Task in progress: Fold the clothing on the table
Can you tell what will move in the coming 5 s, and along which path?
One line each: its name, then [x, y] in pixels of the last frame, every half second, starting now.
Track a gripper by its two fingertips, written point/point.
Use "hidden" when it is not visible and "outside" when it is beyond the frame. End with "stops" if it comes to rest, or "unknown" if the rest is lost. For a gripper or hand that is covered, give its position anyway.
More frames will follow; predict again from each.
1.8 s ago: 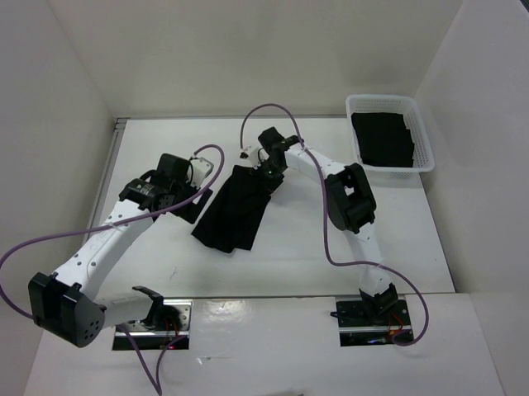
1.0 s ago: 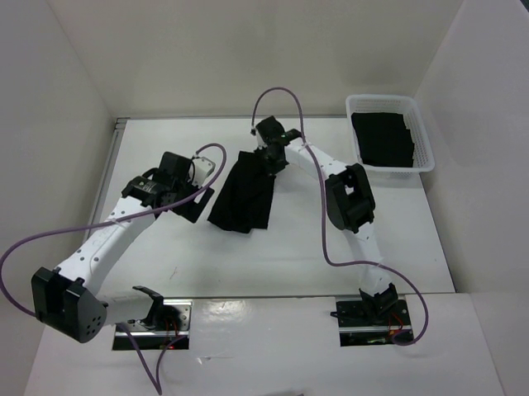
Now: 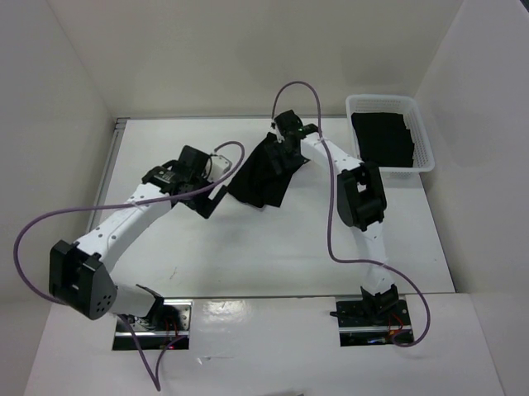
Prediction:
robot's left gripper: [189, 195]/[211, 211] [234, 198]/[247, 220] [239, 198]/[250, 217] [245, 198]/[255, 216] [253, 203]/[256, 207] [254, 201]/[254, 201] [249, 194]/[258, 209] [256, 198]/[264, 212] [256, 199]/[260, 207] [252, 202]/[252, 203] [237, 166]/[238, 168]
robot's right gripper: [282, 171]/[304, 162] [326, 153]/[351, 149] [328, 158]/[352, 154] [328, 160]/[352, 156] [328, 160]/[352, 156] [327, 160]/[350, 156] [325, 160]/[349, 157] [325, 160]/[349, 157] [325, 160]/[348, 157] [324, 160]/[347, 157] [314, 163]/[334, 159]

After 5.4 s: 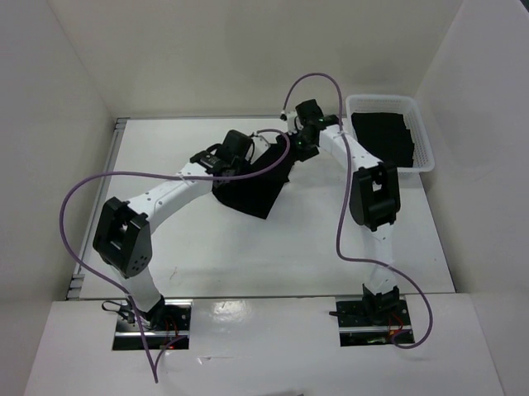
black garment: [256, 179] [251, 181] [250, 182] [249, 183] [248, 183] [255, 182] [256, 173] [240, 188] [218, 196] [213, 196] [209, 198]
robot's left gripper: [228, 170]/[230, 171] [223, 172]/[224, 173] [221, 174]/[223, 175] [220, 174]/[222, 175] [220, 174]/[222, 175] [214, 169]/[216, 171] [208, 156]/[210, 157] [203, 155]/[205, 156] [200, 156]/[203, 158] [167, 169]/[182, 176] [114, 184]/[142, 181]
robot's right gripper: [285, 167]/[301, 161] [283, 173]/[297, 167] [278, 182]/[290, 178] [275, 184]/[284, 181] [279, 184]/[279, 184] [283, 168]/[283, 168] [289, 143]/[289, 143] [290, 147]/[291, 145] [288, 159]/[299, 149] [268, 197]/[279, 181] [240, 219]/[246, 200]

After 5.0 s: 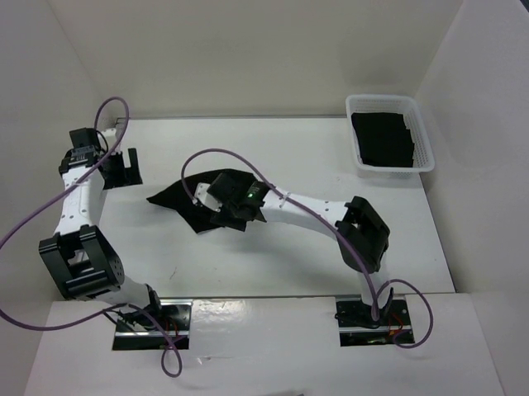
black garment: [208, 198] [208, 198] [208, 198] [208, 198] [208, 198] [208, 198] [211, 196] [218, 191] stops
robot's left gripper: [113, 186]/[141, 181] [107, 197]/[131, 187] [110, 200]/[134, 191] [111, 203]/[135, 195] [111, 203]/[135, 195] [111, 204]/[135, 196] [116, 209]/[137, 203] [127, 206]/[148, 203] [161, 211]/[179, 217] [161, 215]/[171, 220] [167, 215]/[178, 221]
robot's right gripper: [239, 220]/[244, 202] [233, 223]/[238, 206] [225, 225]/[228, 208] [220, 227]/[223, 210] [212, 225]/[216, 208] [216, 221]/[217, 214] [227, 210]/[227, 210] [240, 191]/[240, 191] stops

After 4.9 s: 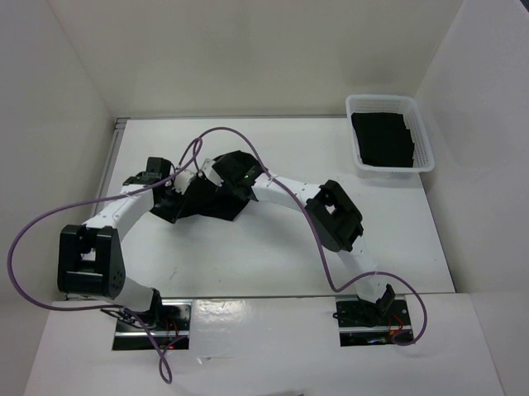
robot's left gripper: [164, 215]/[176, 221] [175, 215]/[182, 219] [178, 216]/[178, 216] [176, 178]/[176, 178] [185, 179]/[185, 179] [185, 192]/[185, 192] [182, 194]/[182, 194] stops
robot's right gripper: [242, 188]/[242, 188] [244, 189]/[244, 189] [244, 189]/[244, 189] [254, 156]/[256, 153] [259, 174]/[273, 153] [261, 169]/[272, 161] [248, 189]/[256, 183] [237, 207]/[243, 203] [227, 205]/[233, 201] [231, 206]/[237, 202] [235, 203]/[241, 199]

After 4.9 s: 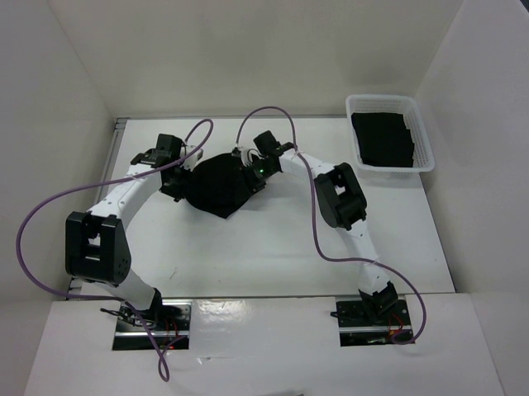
black garment: [223, 183] [222, 183] [222, 183] [222, 184] [222, 184] [222, 180] [239, 157] [236, 130] [238, 131] [238, 131] [251, 123]
robot's left gripper: [180, 197]/[180, 197] [180, 197]/[180, 197] [181, 198]/[181, 198] [181, 189]/[181, 189] [174, 171]/[174, 171] [171, 166]/[171, 166] [187, 142]/[187, 142] [197, 103]/[197, 103] [201, 90]/[201, 90] [202, 96]/[202, 96] [205, 100]/[205, 100]
robot's right gripper: [235, 203]/[242, 199] [233, 202]/[239, 199] [232, 200]/[233, 199] [233, 193]/[233, 193] [247, 146]/[247, 146] [258, 144]/[258, 144] [260, 109]/[260, 109] [268, 98]/[268, 98] [269, 96]/[269, 96] [274, 94]/[274, 94] [281, 86]/[281, 86]

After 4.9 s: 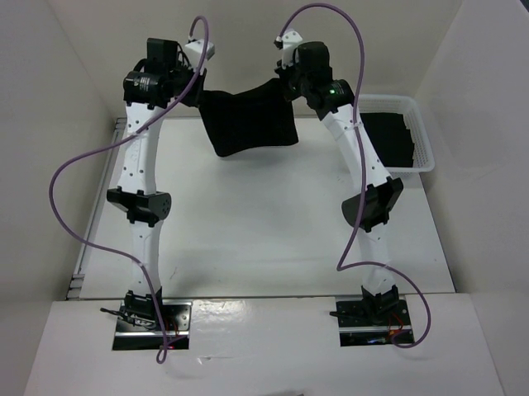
black garment: [250, 119] [258, 137] [252, 158] [248, 187] [249, 213] [250, 227] [250, 234] [250, 235] [248, 231] [246, 220] [245, 205]
robot's left gripper: [204, 98]/[204, 98] [215, 127]/[215, 127] [213, 150]/[213, 150] [205, 211]/[205, 211] [213, 221]/[215, 222] [202, 217]/[217, 235] [157, 196]/[182, 208] [123, 186]/[153, 187] [115, 190]/[143, 186] stops
robot's right gripper: [281, 85]/[281, 85] [275, 104]/[275, 104] [269, 136]/[269, 136] [278, 176]/[278, 176] [273, 220]/[273, 220] [277, 244]/[279, 224] [281, 182]/[288, 168] [244, 233]/[253, 218] [245, 225]/[255, 211] [240, 216]/[253, 200] [235, 180]/[250, 166]

